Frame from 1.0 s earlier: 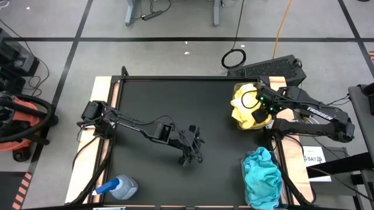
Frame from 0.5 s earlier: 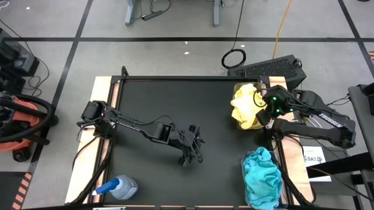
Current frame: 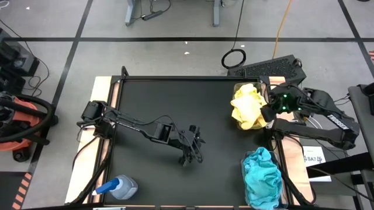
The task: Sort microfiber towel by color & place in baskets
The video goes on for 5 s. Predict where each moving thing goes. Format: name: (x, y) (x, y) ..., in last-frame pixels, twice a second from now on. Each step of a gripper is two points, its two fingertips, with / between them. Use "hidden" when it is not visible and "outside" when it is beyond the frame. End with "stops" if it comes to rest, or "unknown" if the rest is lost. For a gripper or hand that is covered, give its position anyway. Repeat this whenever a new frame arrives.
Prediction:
robot's left gripper: (205, 143)/(200, 157) (205, 142)/(201, 156) (205, 140)/(200, 154) (200, 139)/(195, 153) (195, 126)/(191, 141) (175, 109)/(174, 126) (148, 98)/(150, 114) (146, 103)/(147, 118) (147, 107)/(149, 121) (146, 108)/(149, 121) (144, 106)/(147, 119)
robot's right gripper: (260, 109)/(262, 107) (251, 110)/(251, 110) (247, 113)/(247, 113) (248, 111)/(248, 111) (247, 103)/(247, 103) (253, 105)/(253, 105) (261, 112)/(261, 112) (245, 124)/(244, 120) (240, 129)/(238, 123) (236, 132)/(234, 126) (238, 127)/(237, 121)

